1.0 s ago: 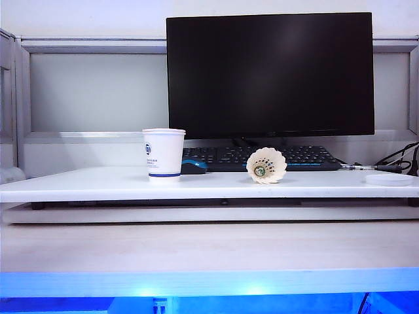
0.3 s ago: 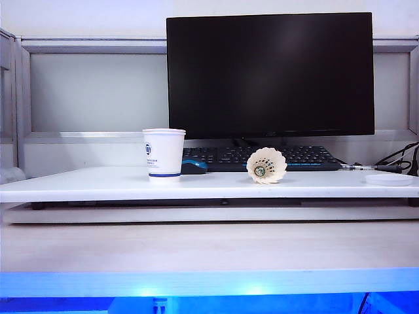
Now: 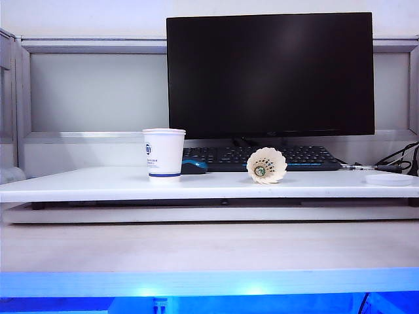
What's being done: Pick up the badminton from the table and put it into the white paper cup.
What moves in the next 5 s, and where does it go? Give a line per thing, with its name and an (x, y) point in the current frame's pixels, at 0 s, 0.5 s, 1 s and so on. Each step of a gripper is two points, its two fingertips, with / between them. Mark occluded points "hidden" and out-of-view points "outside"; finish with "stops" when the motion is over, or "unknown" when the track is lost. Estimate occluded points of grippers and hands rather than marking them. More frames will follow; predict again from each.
white badminton shuttlecock: (266, 166) (266, 166) (266, 166) (266, 166) (266, 166) (266, 166) (262, 158) (255, 131) (218, 97) (190, 61) (181, 83)
robot's right gripper: outside outside outside (298, 80)/(342, 102) (268, 141)/(308, 156) (258, 157)/(295, 170) (275, 173)/(276, 173) (267, 137)/(268, 138) (230, 104)/(231, 105) (201, 70)/(203, 70) (192, 93)/(193, 94)

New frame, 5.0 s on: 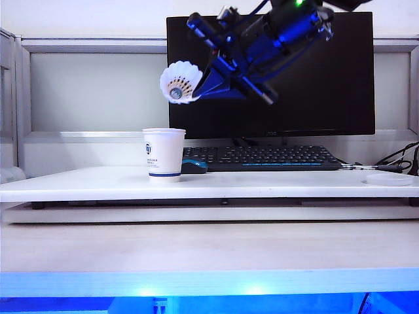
white badminton shuttlecock: (181, 83) (173, 101) (173, 108) (170, 111) (169, 123) (171, 143) stops
robot's right gripper: (192, 92)/(193, 93) (183, 113)/(184, 114) (184, 116)/(185, 118) (178, 120)/(180, 121) (172, 113)/(186, 125) (163, 87)/(184, 107) (168, 54)/(203, 81) (225, 16)/(245, 25) outside outside outside

